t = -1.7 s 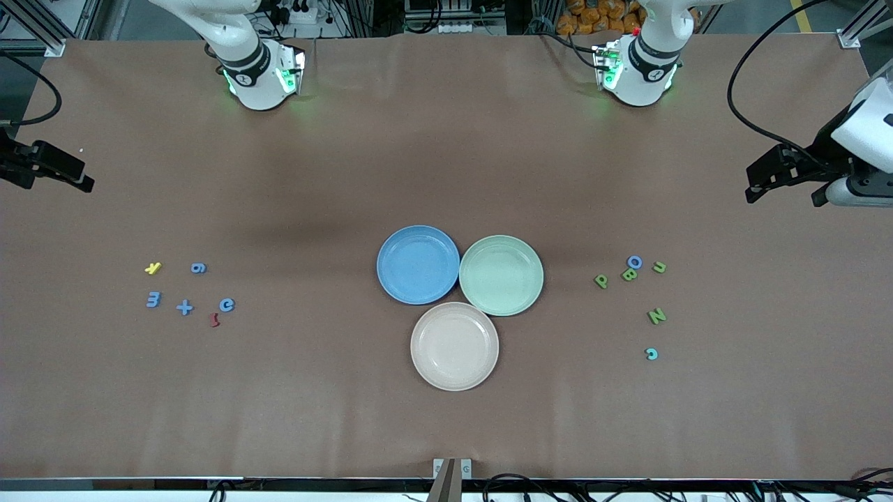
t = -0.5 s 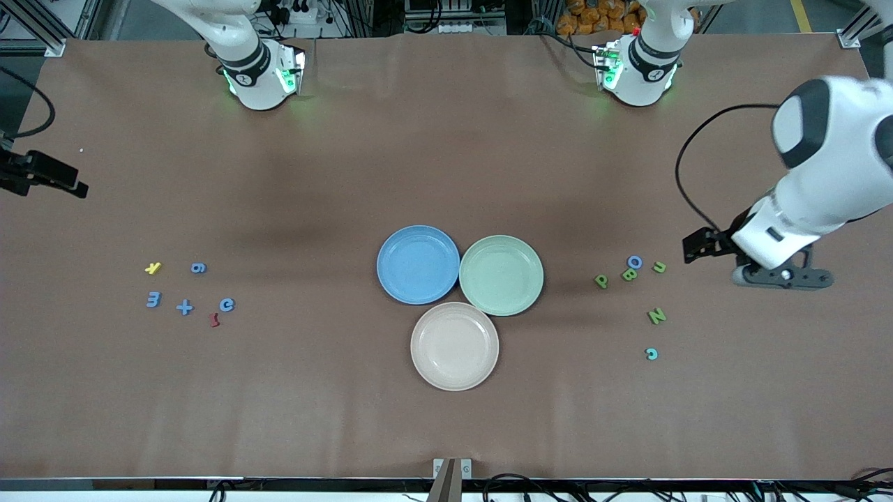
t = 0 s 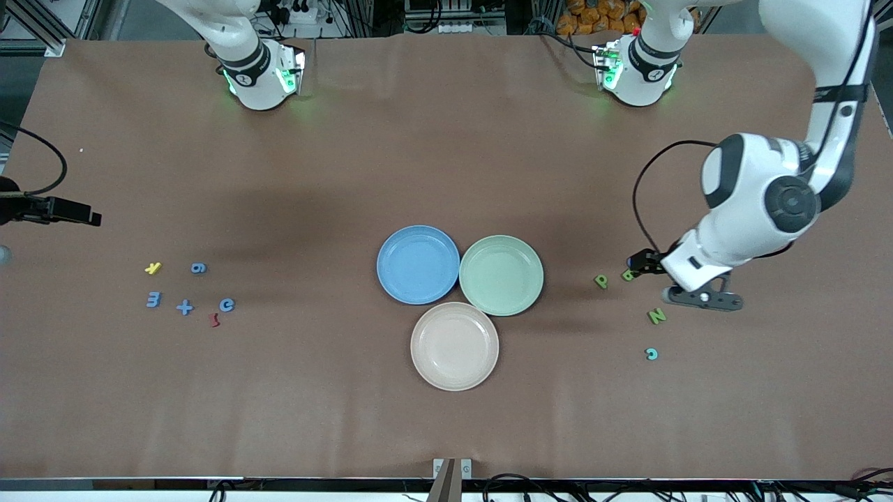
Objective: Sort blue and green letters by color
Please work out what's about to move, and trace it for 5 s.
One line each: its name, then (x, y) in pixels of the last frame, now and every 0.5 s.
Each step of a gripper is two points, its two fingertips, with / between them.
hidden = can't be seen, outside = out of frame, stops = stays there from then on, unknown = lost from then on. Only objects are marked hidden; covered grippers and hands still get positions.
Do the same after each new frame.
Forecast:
robot's left gripper: (637, 274)/(678, 279) (609, 280)/(645, 288) (600, 284)/(630, 292) (595, 279)/(624, 289) (589, 274)/(614, 284) (587, 273)/(611, 283) (587, 275)/(607, 284) (592, 280)/(603, 284) (589, 292)/(600, 297) (531, 284)/(543, 287) (500, 273)/(522, 275)
robot's right gripper: (51, 218)/(98, 220) (68, 225)/(112, 227) (138, 267)/(179, 264) (210, 311)/(247, 304) (215, 319)/(251, 312) (208, 312)/(242, 306) (212, 308)/(246, 302) (213, 320)/(246, 313) (200, 326)/(236, 318) (207, 313)/(242, 304) (210, 307)/(244, 299)

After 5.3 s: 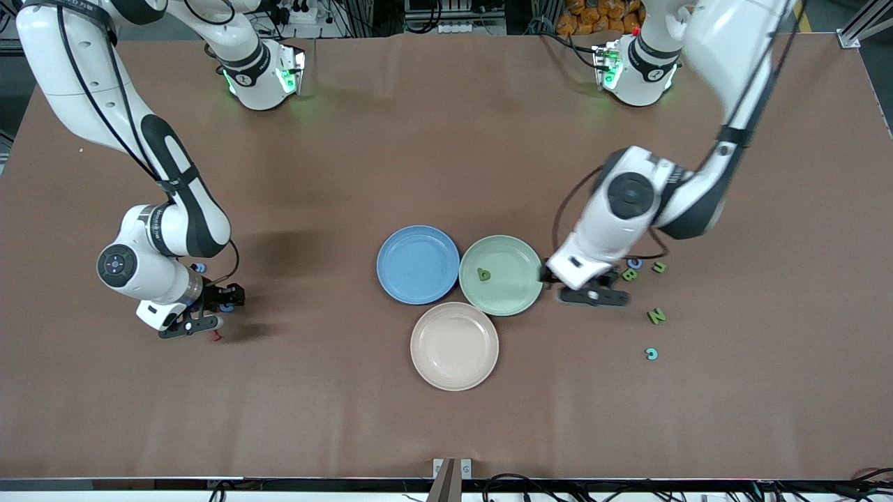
blue letter G: (226, 304) hidden hidden hidden hidden hidden (413, 275) stops
robot's left gripper: (546, 285)/(583, 288) (638, 286)/(679, 298) (630, 267)/(664, 289) (628, 265)/(655, 286) (624, 266)/(649, 286) (621, 270)/(643, 288) (624, 275)/(639, 286) (622, 278)/(632, 286) (626, 284)/(634, 290) (585, 292)/(594, 297) (497, 263)/(513, 268)
robot's right gripper: (215, 307)/(241, 301) (223, 307)/(236, 303) (241, 301)/(254, 298) (313, 291)/(326, 290) (398, 270)/(411, 272) (392, 271)/(419, 277) (343, 285)/(379, 291) (249, 312)/(286, 311) (169, 325)/(207, 310) (156, 339)/(187, 312) (170, 326)/(196, 297)

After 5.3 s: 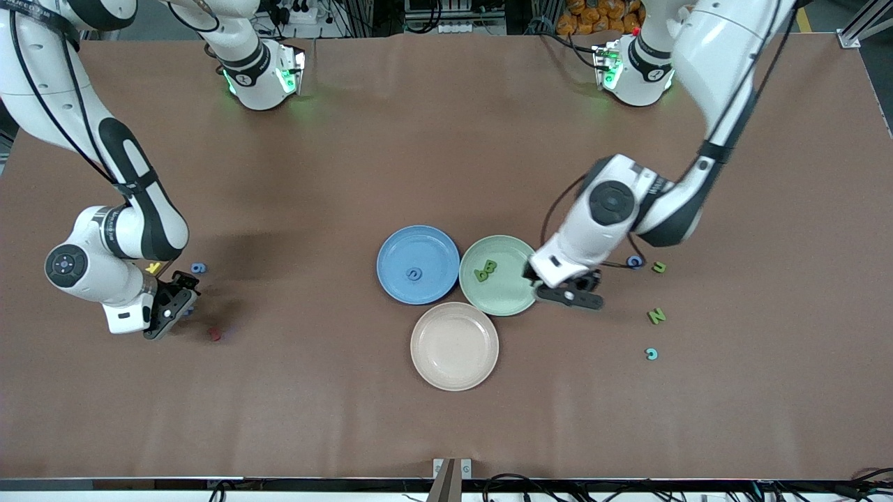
green letter N: (656, 317) (656, 317) (656, 317) (656, 317) (656, 317) (656, 317) (656, 317) (655, 320) (631, 320) (583, 314) hidden
blue letter X: (184, 307) (184, 307) (184, 307) (184, 307) hidden hidden hidden hidden (431, 250) stops
robot's left gripper: (533, 283)/(569, 290) (651, 307)/(691, 319) (654, 310)/(687, 315) (647, 313)/(672, 311) (649, 313)/(671, 311) (643, 314)/(664, 311) (647, 316)/(667, 313) (651, 317)/(663, 316) (633, 324)/(647, 323) (536, 295)/(550, 293) (500, 278)/(516, 274)
robot's right gripper: (170, 323)/(195, 294) (171, 321)/(197, 292) (173, 320)/(196, 294) (181, 312)/(188, 304) (197, 319)/(206, 310) (248, 311)/(257, 304) (317, 291)/(327, 286) (397, 256)/(408, 255) (394, 250)/(426, 251) (325, 282)/(362, 281) (235, 295)/(272, 288)

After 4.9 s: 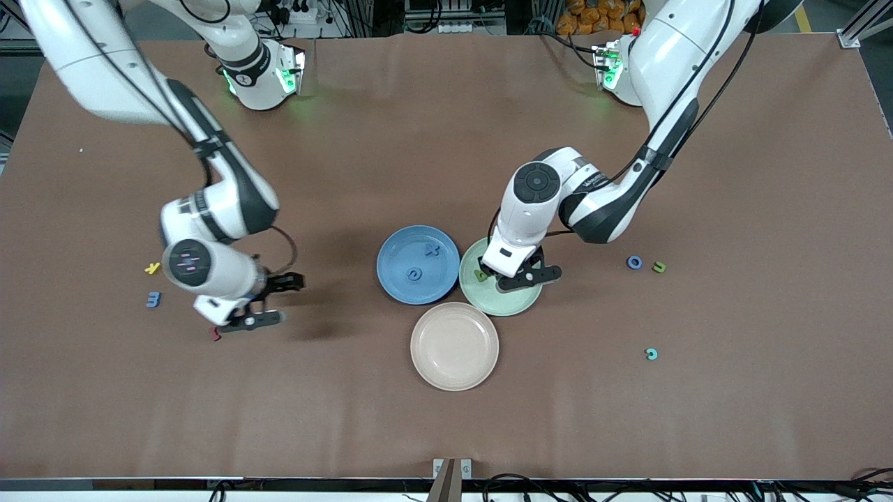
robot's left gripper: (497, 276)/(511, 273) (540, 300)/(576, 294) (662, 302)/(701, 302) (659, 267)/(695, 269) (657, 261)/(688, 269) (650, 259)/(675, 271) (652, 260)/(678, 271) (651, 261)/(672, 271) (657, 267)/(667, 272) (649, 294)/(660, 298) (570, 279)/(581, 281)
robot's right gripper: (260, 293)/(298, 287) (205, 283)/(241, 277) (182, 270)/(216, 268) (181, 264)/(214, 265) (175, 263)/(208, 264) (180, 265)/(213, 268) (183, 266)/(211, 268) (190, 268)/(203, 269) (202, 284)/(215, 284) (250, 278)/(263, 279) (312, 265)/(325, 269)

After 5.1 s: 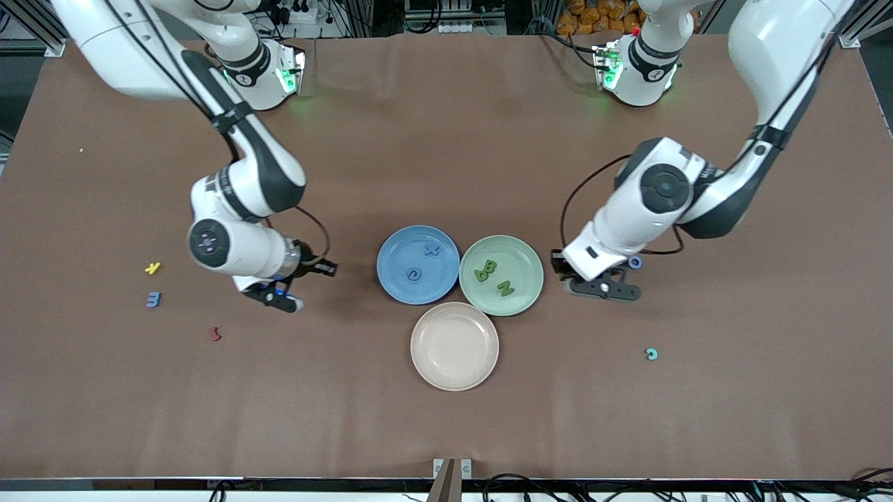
blue letter E: (154, 300) (154, 300) (154, 300) hidden hidden hidden hidden hidden (152, 300) (150, 302) (179, 312)
robot's left gripper: (560, 276)/(572, 278) (528, 264)/(540, 265) (522, 279)/(552, 280) (607, 310)/(654, 305) (697, 300)/(750, 288) (773, 280)/(827, 275) (773, 245)/(832, 239) (772, 235)/(829, 228) (724, 238)/(779, 235) (710, 233)/(765, 232) (716, 224)/(770, 221)
robot's right gripper: (323, 262)/(336, 266) (385, 236)/(401, 245) (351, 243)/(384, 260) (269, 273)/(304, 284) (172, 300)/(210, 300) (129, 306)/(166, 307) (135, 304)/(169, 304) (135, 300)/(170, 299) (134, 300)/(167, 297) (139, 299)/(149, 298) (166, 310)/(176, 309)

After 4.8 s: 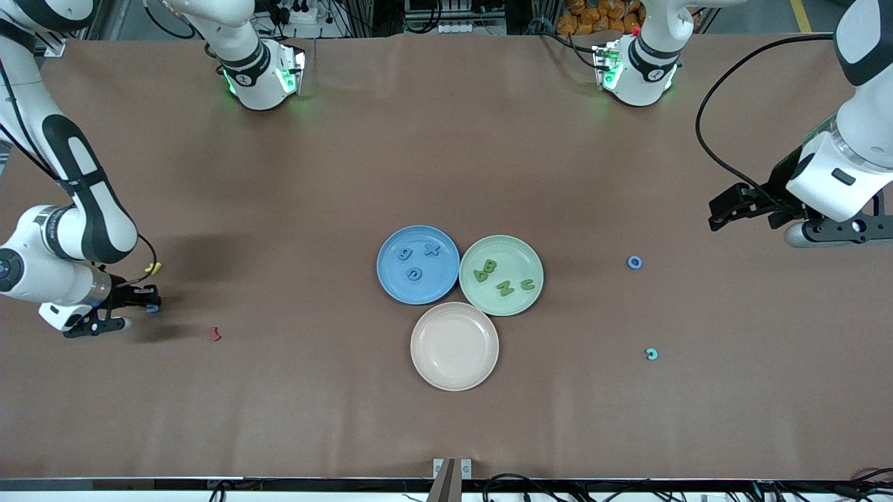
blue letter E: (152, 304) (215, 323) (304, 304) (394, 284) (435, 283) stops
robot's left gripper: (713, 226)/(768, 224) (716, 224)/(770, 221) (713, 223)/(767, 220) (715, 224)/(770, 221) (721, 222)/(775, 219) (722, 222)/(777, 218) (723, 220)/(779, 216) (725, 221)/(780, 217) (731, 221)/(787, 218) stops
robot's right gripper: (147, 303)/(157, 301) (207, 319)/(218, 318) (303, 301)/(313, 303) (397, 272)/(406, 277) (411, 260)/(434, 278) (342, 280)/(373, 297) (273, 272)/(311, 279) (219, 243)/(261, 244) (184, 221)/(229, 221) (117, 204)/(172, 202) (63, 179)/(123, 174)

